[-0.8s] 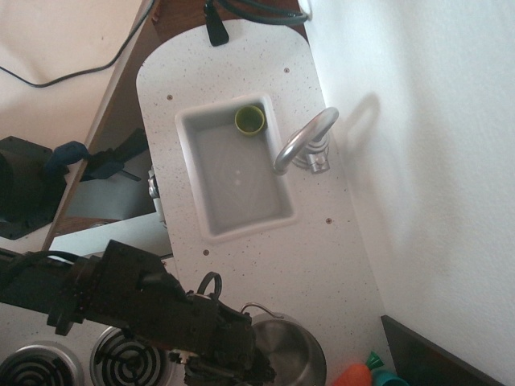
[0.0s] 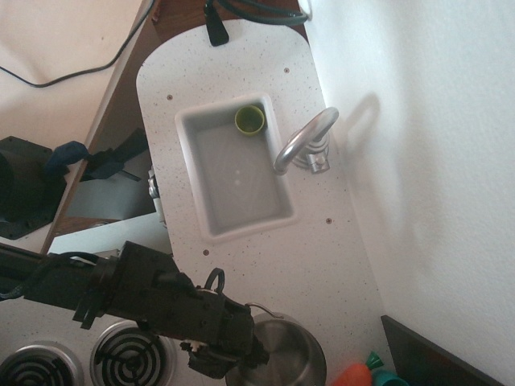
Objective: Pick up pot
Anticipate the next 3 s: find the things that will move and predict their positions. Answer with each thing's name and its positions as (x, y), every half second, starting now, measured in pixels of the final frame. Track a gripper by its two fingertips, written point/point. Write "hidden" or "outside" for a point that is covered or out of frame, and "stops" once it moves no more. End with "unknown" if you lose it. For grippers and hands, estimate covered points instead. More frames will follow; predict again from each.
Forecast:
silver metal pot: (276, 359) (276, 358) (275, 353) (276, 348) (273, 350) (269, 356) (276, 368)
black robot gripper: (268, 357)/(248, 366) (267, 351)/(242, 360) (268, 347)/(236, 353) (269, 343)/(233, 350) (262, 352)/(233, 355) (257, 361)/(237, 367) (251, 378)/(237, 379)

